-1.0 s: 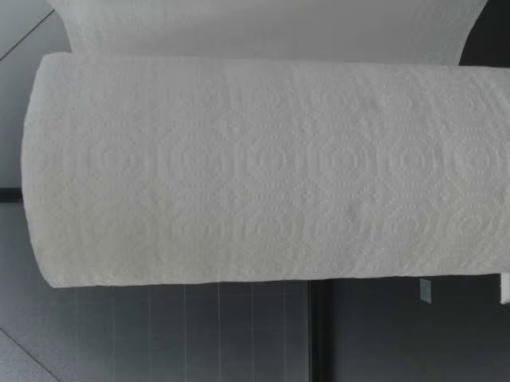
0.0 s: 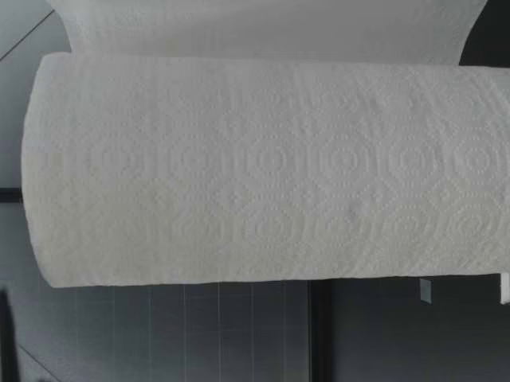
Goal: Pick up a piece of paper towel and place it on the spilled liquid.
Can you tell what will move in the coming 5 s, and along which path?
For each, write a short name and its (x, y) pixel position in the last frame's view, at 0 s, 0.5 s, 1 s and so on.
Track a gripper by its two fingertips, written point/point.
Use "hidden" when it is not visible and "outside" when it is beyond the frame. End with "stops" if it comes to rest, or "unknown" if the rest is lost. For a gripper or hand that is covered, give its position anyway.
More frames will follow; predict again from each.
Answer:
white paper towel sheet: (267, 24) (267, 24) (267, 24) (267, 24) (268, 23) (269, 22) (272, 20) (345, 10) hidden hidden (207, 8)
left gripper: (4, 288)/(0, 294) (25, 225)/(11, 223) (49, 227)/(35, 231) (51, 227)/(36, 231) (53, 228)/(37, 231) (55, 229)/(39, 231) (61, 238)/(43, 239) (63, 244)/(44, 244) stops

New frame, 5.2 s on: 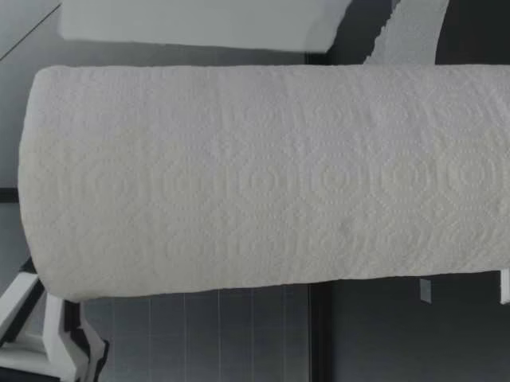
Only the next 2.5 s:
white paper towel sheet: (207, 8) (267, 12) (321, 25) (334, 32) (340, 33) (357, 32)
right gripper: outside outside outside (297, 20)/(325, 7) (298, 28)/(327, 14) (287, 27)/(316, 17)

